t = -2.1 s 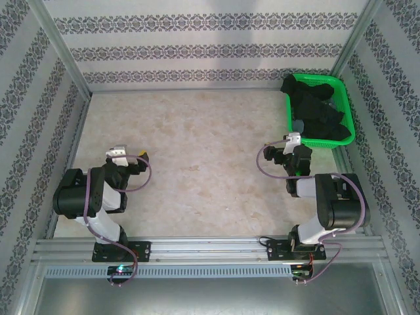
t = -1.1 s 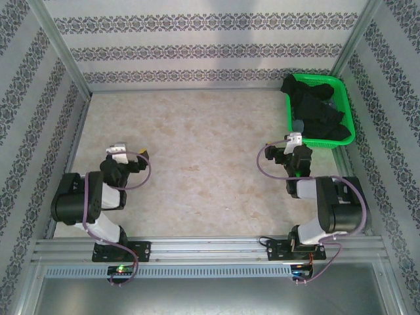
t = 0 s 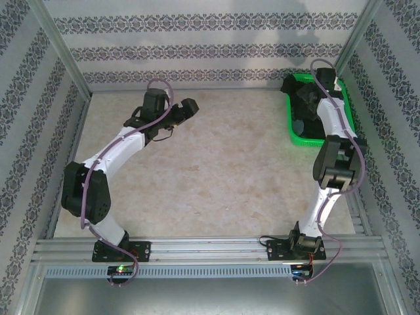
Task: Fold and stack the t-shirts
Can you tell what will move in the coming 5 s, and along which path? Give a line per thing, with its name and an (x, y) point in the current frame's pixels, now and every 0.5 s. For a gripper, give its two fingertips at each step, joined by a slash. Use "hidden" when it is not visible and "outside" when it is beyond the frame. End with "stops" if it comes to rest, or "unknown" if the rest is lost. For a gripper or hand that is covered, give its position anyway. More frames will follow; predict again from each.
black t-shirt: (315, 111) (315, 111) (315, 104) (302, 90) (249, 111) (205, 138) (205, 138) (205, 138) (203, 130) (193, 95) (188, 88)
robot's left gripper: (181, 117)/(196, 107) (191, 123)/(205, 113) (188, 123)/(200, 114) (179, 126)/(193, 117) (156, 123)/(171, 114) (158, 150)/(172, 139) (163, 152)/(176, 139) (131, 153)/(139, 138) (140, 131)/(140, 131) (120, 61)/(120, 61) (102, 36)/(102, 36)
robot's right gripper: (306, 94)/(319, 110) (306, 108)/(309, 114) (316, 83)/(316, 84) (304, 27)/(305, 27) (190, 53)/(190, 53) (175, 107)/(190, 109) (241, 134)/(253, 139) (229, 142)/(241, 148) (232, 141)/(233, 141) (245, 73)/(246, 74) (252, 62)/(253, 62)

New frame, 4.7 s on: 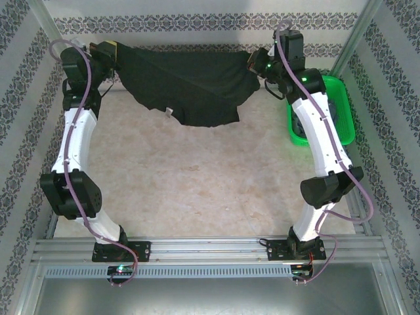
black t-shirt: (188, 81) (188, 92) (187, 102) (191, 119) (209, 155) (209, 155) (209, 155) (209, 155) (210, 155) (213, 156) (213, 156)
robot's left gripper: (113, 45)/(113, 45) (100, 33)/(100, 33) (84, 9)/(84, 8) (149, 164)/(149, 164) (162, 167)/(162, 167) (161, 170)/(161, 170) (162, 171)/(162, 171) (162, 171)/(162, 171) (163, 172)/(164, 172) stops
robot's right gripper: (253, 60)/(254, 60) (251, 62)/(251, 62) (238, 43)/(238, 43) (253, 129)/(264, 136) (267, 164)/(276, 173) (263, 162)/(268, 171) (263, 163)/(266, 170) (262, 165)/(264, 170) (266, 168)/(266, 169) (274, 196)/(277, 202) (269, 192)/(273, 202)

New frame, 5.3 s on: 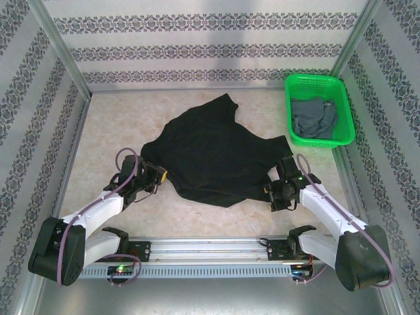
black t-shirt: (213, 156) (213, 156) (220, 156) (219, 157) (219, 157) (218, 157) (214, 156) (201, 122) (181, 111) (178, 102) (157, 41)
robot's left gripper: (165, 173)/(166, 172) (166, 172)/(166, 171) (186, 194)/(193, 182) (146, 188)/(151, 180) (149, 192)/(156, 183) (151, 190)/(156, 184) (154, 168)/(154, 168) (119, 106)/(119, 105) (58, 66)/(58, 65) (92, 67)/(92, 67) (49, 11)/(49, 11)
robot's right gripper: (267, 193)/(270, 205) (268, 201)/(268, 202) (289, 178)/(289, 179) (289, 180)/(289, 181) (287, 181)/(287, 182) (286, 182)/(286, 182) (280, 176)/(280, 176) (279, 94)/(279, 94) (309, 79)/(309, 79) (270, 58)/(270, 59) (287, 24)/(287, 25)

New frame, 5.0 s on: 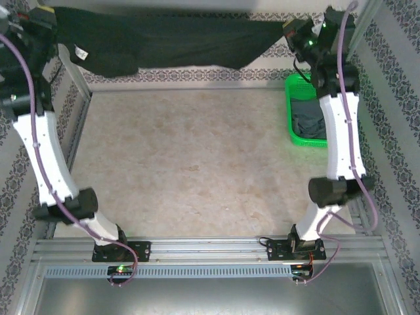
black t-shirt: (157, 41) (182, 122) (182, 139) (182, 139) (182, 140) (182, 140) (181, 145) (185, 150) (187, 143) (188, 136) (188, 134)
robot's left gripper: (49, 12)/(49, 12) (127, 173)/(127, 162) (128, 190)/(132, 176) (130, 212)/(137, 199) (136, 203)/(136, 203) (132, 201)/(132, 200) (125, 210)/(125, 210) (131, 199)/(131, 199) (134, 151)/(134, 150) (129, 132)/(129, 132) (125, 129)/(125, 129)
robot's right gripper: (287, 26)/(287, 26) (268, 137)/(272, 143) (265, 151)/(272, 159) (259, 174)/(268, 182) (259, 177)/(265, 183) (257, 180)/(260, 183) (266, 176)/(267, 176) (270, 186)/(271, 186) (264, 163)/(264, 163) (264, 154)/(264, 154) (264, 148)/(264, 148)

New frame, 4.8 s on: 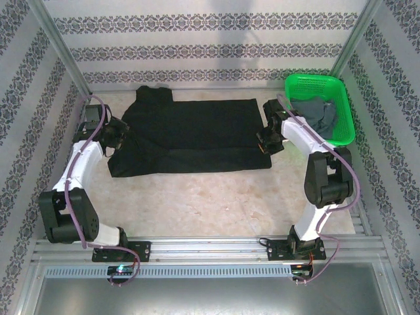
black t-shirt: (188, 135) (188, 134) (188, 134) (188, 134) (188, 134) (187, 133) (189, 142) (193, 157) (196, 161) stops
robot's left gripper: (126, 131)/(126, 131) (126, 131)/(126, 131) (119, 132)/(126, 118) (113, 180)/(118, 169) (115, 174)/(119, 166) (115, 168)/(115, 167) (108, 164)/(108, 164) (118, 199)/(118, 199) (113, 207)/(114, 196) (145, 190)/(153, 178) (155, 189)/(162, 180)
robot's right gripper: (263, 149)/(264, 150) (264, 148)/(264, 148) (263, 137)/(269, 145) (266, 154)/(274, 164) (260, 158)/(267, 166) (263, 164)/(264, 165) (265, 161)/(266, 162) (276, 191)/(276, 192) (277, 191)/(282, 196) (249, 161)/(259, 168) (240, 158)/(249, 165)

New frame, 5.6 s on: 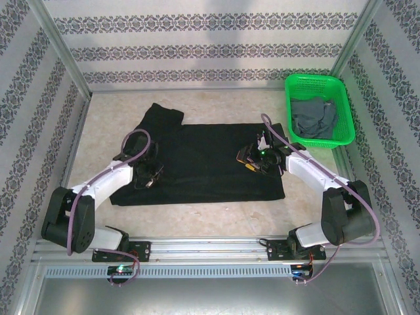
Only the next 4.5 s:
robot's left gripper: (158, 175)/(158, 174) (174, 162)/(174, 162) (169, 162)/(180, 159) (144, 182)/(147, 179) (154, 173)/(158, 169) (168, 158)/(171, 155) (171, 168)/(178, 165) (176, 169)/(177, 168) (182, 166)/(182, 166) (174, 166)/(180, 165)
robot's right gripper: (239, 159)/(246, 165) (239, 158)/(246, 163) (241, 161)/(248, 166) (253, 179)/(256, 182) (253, 177)/(257, 179) (247, 173)/(252, 175) (243, 170)/(249, 172) stops

